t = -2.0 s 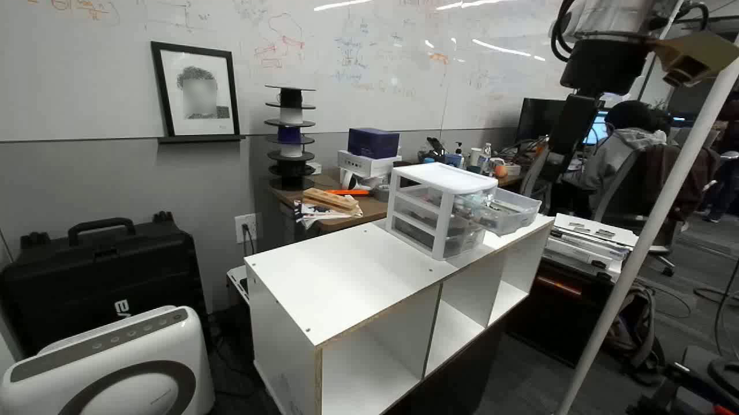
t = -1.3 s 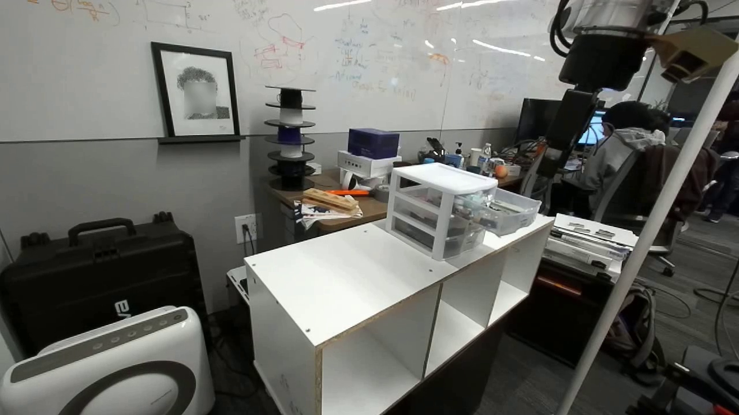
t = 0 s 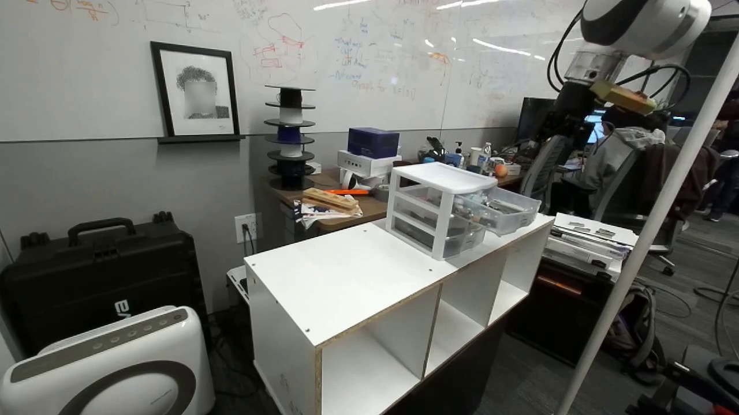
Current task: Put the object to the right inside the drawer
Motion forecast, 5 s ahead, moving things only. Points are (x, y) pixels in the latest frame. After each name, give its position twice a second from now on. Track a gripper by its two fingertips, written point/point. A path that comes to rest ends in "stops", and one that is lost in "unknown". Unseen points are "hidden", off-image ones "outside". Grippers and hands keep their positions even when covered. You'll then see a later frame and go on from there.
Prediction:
gripper: (559, 165)/(532, 160) (536, 183)/(510, 182) (509, 204)/(485, 205) (498, 210)/(473, 209) (494, 225)/(468, 219) (489, 230)/(473, 226) (490, 231)/(483, 230) (502, 214)/(495, 214) (519, 176)/(513, 178) (522, 174)/(518, 176) (512, 198)/(510, 200)

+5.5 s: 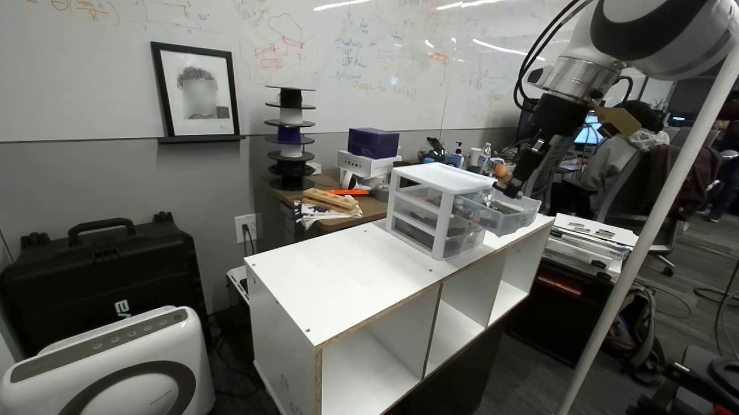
small dark object: (506, 190) (503, 198) (502, 206) (502, 209) (502, 210) (502, 210) (502, 210) (501, 209) (496, 207) (483, 202) (472, 198)
clear plastic drawer: (495, 207) (495, 207) (495, 207) (495, 207) (495, 207) (495, 207) (495, 207) (493, 207) (488, 205) (472, 199) (461, 195)
gripper: (511, 195)/(509, 197) (506, 194)/(503, 197) (510, 208)/(506, 213) (506, 178)/(493, 186) (521, 156)/(507, 160) (559, 177)/(545, 181) (579, 213)/(562, 221) (556, 234)/(547, 238) (534, 233)/(534, 233) (520, 222)/(520, 222) (498, 208)/(497, 208)

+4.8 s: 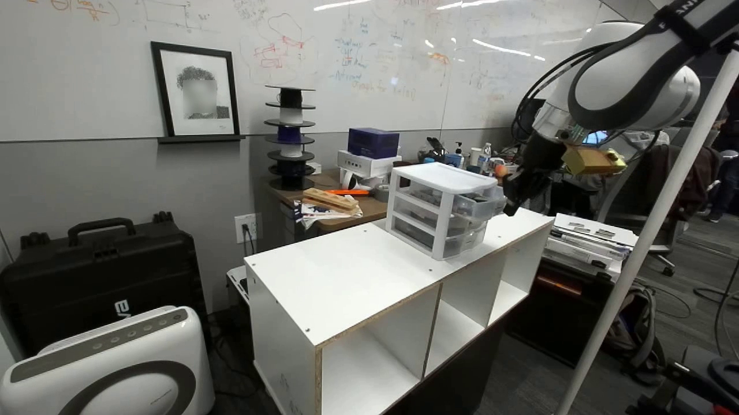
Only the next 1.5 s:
small dark object: (475, 198) (469, 197) (464, 196) (460, 195)
clear plastic drawer: (463, 196) (458, 194) (452, 192) (448, 190)
gripper: (508, 214)/(507, 214) (487, 201)/(486, 201) (490, 202)/(486, 203) (524, 192)/(504, 195)

